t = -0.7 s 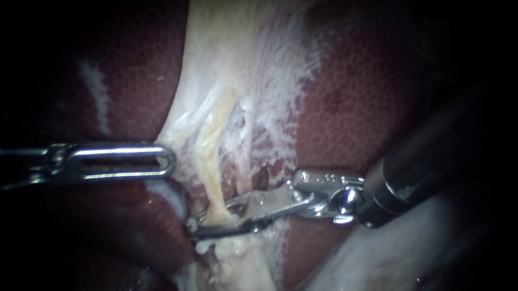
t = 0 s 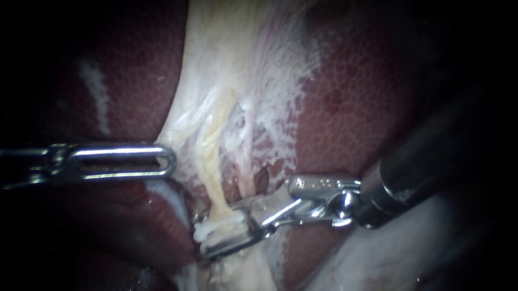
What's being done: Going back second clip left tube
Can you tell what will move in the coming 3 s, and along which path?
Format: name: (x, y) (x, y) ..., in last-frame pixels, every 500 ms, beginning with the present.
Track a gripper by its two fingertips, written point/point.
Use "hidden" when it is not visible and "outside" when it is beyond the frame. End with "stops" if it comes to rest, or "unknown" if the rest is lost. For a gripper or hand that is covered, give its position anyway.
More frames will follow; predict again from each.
white surgical clip: (219, 223) (215, 220) (216, 219) (217, 219) (222, 218) (227, 218) (231, 217)
pale gallbladder neck with tubes: (220, 109) (220, 109) (220, 109) (221, 109) (226, 108) (231, 108) (235, 107)
left gripper: (174, 156)/(172, 165) (174, 157)/(172, 166) (173, 157)/(172, 166) (176, 156)/(174, 165) (188, 157)/(186, 165) (200, 157)/(198, 165) (210, 158)/(208, 166)
right gripper: (196, 217)/(203, 255) (199, 210)/(204, 253) (231, 192)/(238, 240) (281, 170)/(294, 226) (292, 161)/(303, 217) (302, 151)/(311, 208) (310, 144)/(318, 200)

